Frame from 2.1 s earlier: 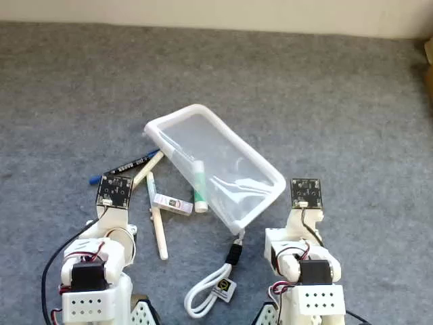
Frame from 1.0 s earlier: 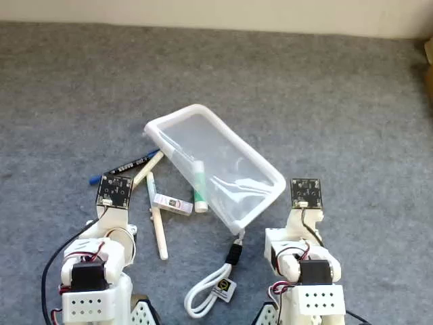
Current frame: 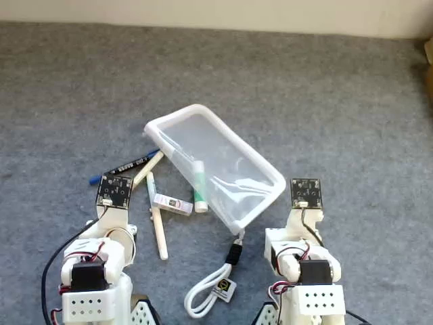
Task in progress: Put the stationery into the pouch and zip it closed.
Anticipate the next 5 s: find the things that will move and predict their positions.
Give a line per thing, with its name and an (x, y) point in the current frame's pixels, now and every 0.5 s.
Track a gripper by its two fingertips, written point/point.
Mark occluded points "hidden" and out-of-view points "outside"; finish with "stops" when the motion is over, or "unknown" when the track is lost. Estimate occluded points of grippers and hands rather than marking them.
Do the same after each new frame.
right gripper: (287, 232)/(292, 232) (287, 232)/(292, 232) (287, 232)/(292, 232) (287, 232)/(292, 232) (298, 231)/(304, 232) (300, 224)/(307, 225) (286, 220)/(304, 221) (275, 222)/(304, 223) (244, 234)/(273, 232) (239, 240)/(263, 237) (233, 247)/(253, 243)

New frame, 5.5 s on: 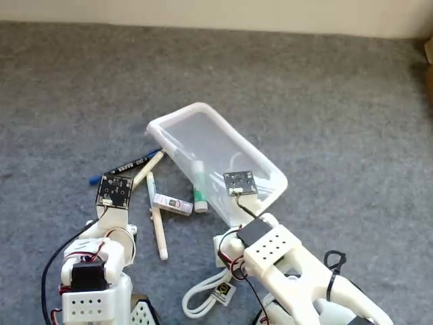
translucent zipper pouch: (217, 165) (213, 157) (209, 149) (205, 141) (196, 139) (190, 137) (192, 136) stops
left gripper: (122, 228)/(127, 229) (122, 228)/(127, 229) (122, 228)/(127, 229) (122, 228)/(127, 229) (122, 228)/(127, 229) (121, 225)/(127, 226) (117, 211)/(132, 212) (115, 195)/(155, 198) (121, 183)/(167, 186) (129, 178)/(172, 184) (134, 175)/(175, 183)
right gripper: (228, 253)/(243, 248) (223, 242)/(235, 238) (218, 232)/(228, 227) (213, 221)/(220, 217) (199, 211)/(206, 206) (188, 201)/(194, 196) (189, 193)/(195, 188) (184, 187)/(190, 182) (179, 189)/(185, 184) stops

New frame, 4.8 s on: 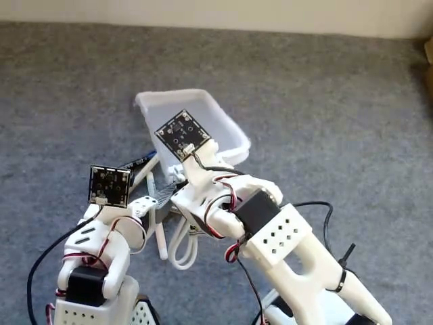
translucent zipper pouch: (190, 132) (190, 134) (189, 130) (193, 123) (188, 125) (197, 131) (206, 138) (211, 144) (214, 149) (210, 153) (205, 155)
left gripper: (133, 175)/(175, 183) (135, 175)/(176, 183) (131, 174)/(173, 178) (127, 172)/(153, 172) (129, 172)/(147, 171) (132, 173)/(156, 175) (135, 174)/(166, 179) (140, 177)/(174, 185) (145, 182)/(179, 192) (149, 182)/(181, 195) (139, 181)/(163, 191)
right gripper: (179, 188)/(185, 183) (179, 188)/(185, 183) (185, 196)/(191, 192) (185, 198)/(191, 193) (192, 194)/(198, 189) (205, 197)/(211, 192) (217, 200)/(223, 195) (220, 206)/(226, 201) (215, 214)/(221, 209) (206, 213)/(212, 208) (204, 209)/(210, 205)

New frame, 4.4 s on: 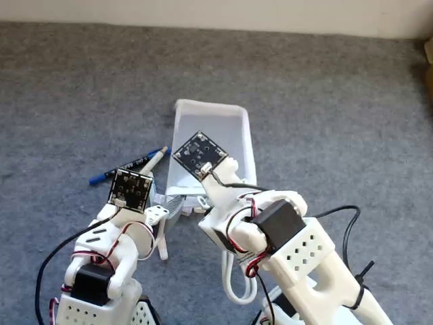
translucent zipper pouch: (211, 153) (206, 154) (201, 157) (195, 158) (185, 158) (177, 152) (163, 144) (141, 142) (121, 140) (101, 140) (94, 143)
left gripper: (152, 183)/(185, 196) (139, 181)/(166, 192) (139, 183)/(151, 189) (139, 185)/(145, 188) (135, 183)/(141, 185) (126, 172)/(132, 174) (109, 155)/(115, 158) (87, 149)/(94, 149) (73, 148)/(79, 147) (58, 148)/(64, 146) (50, 150)/(56, 148)
right gripper: (207, 214)/(213, 209) (204, 209)/(210, 204) (207, 213)/(213, 208) (219, 212)/(226, 207) (232, 209)/(244, 201) (236, 198)/(259, 187) (239, 178)/(267, 168) (235, 174)/(265, 165) (225, 175)/(256, 168) (210, 177)/(239, 171) (189, 181)/(216, 174)

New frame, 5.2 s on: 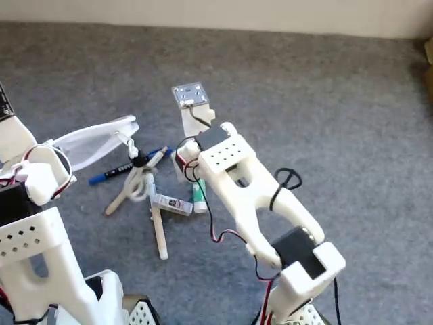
translucent zipper pouch: (94, 143) (95, 144) (95, 144) (96, 144) (99, 143) (103, 142) (117, 140) (125, 139) (133, 136) (138, 118) (136, 102)
green and white glue stick: (199, 186) (199, 186) (200, 186) (200, 186) (202, 186) (205, 186) (187, 179) (164, 170) (154, 158) (140, 119) (127, 86)
left gripper: (50, 150)/(56, 148) (51, 151)/(58, 149) (51, 151)/(58, 149) (52, 151)/(58, 149) (57, 149)/(63, 147) (61, 147)/(67, 145) (75, 145)/(81, 143) (81, 144)/(87, 142) (86, 136)/(92, 135) (88, 119)/(94, 118) (85, 106)/(91, 104)
right gripper: (187, 181)/(212, 175) (190, 186)/(214, 181) (194, 185)/(208, 182) (194, 184)/(206, 182) (196, 184)/(209, 181) (198, 183)/(212, 180) (176, 176)/(195, 167) (150, 170)/(173, 157) (143, 152)/(170, 139) (129, 112)/(155, 102) (114, 79)/(138, 73)

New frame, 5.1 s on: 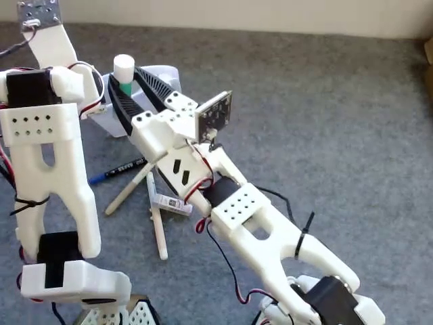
translucent zipper pouch: (135, 99) (135, 101) (134, 99) (130, 99) (126, 99) (122, 99) (119, 99) stops
green and white glue stick: (124, 81) (119, 72) (115, 74) hidden hidden hidden hidden hidden hidden hidden hidden
left gripper: (83, 104)/(89, 102) (85, 104)/(91, 103) (85, 104)/(91, 103) (80, 105)/(86, 103) (75, 105)/(81, 103) (70, 106)/(76, 104) (64, 108)/(70, 105) (59, 109)/(65, 107) stops
right gripper: (111, 74)/(135, 68) (106, 66)/(129, 58) (102, 70)/(122, 61) (121, 70)/(145, 59) (139, 71)/(168, 57) (154, 82)/(186, 67) (157, 137)/(184, 122) (160, 192)/(183, 178) (160, 209)/(180, 194) (162, 210)/(181, 195) (164, 209)/(177, 197)

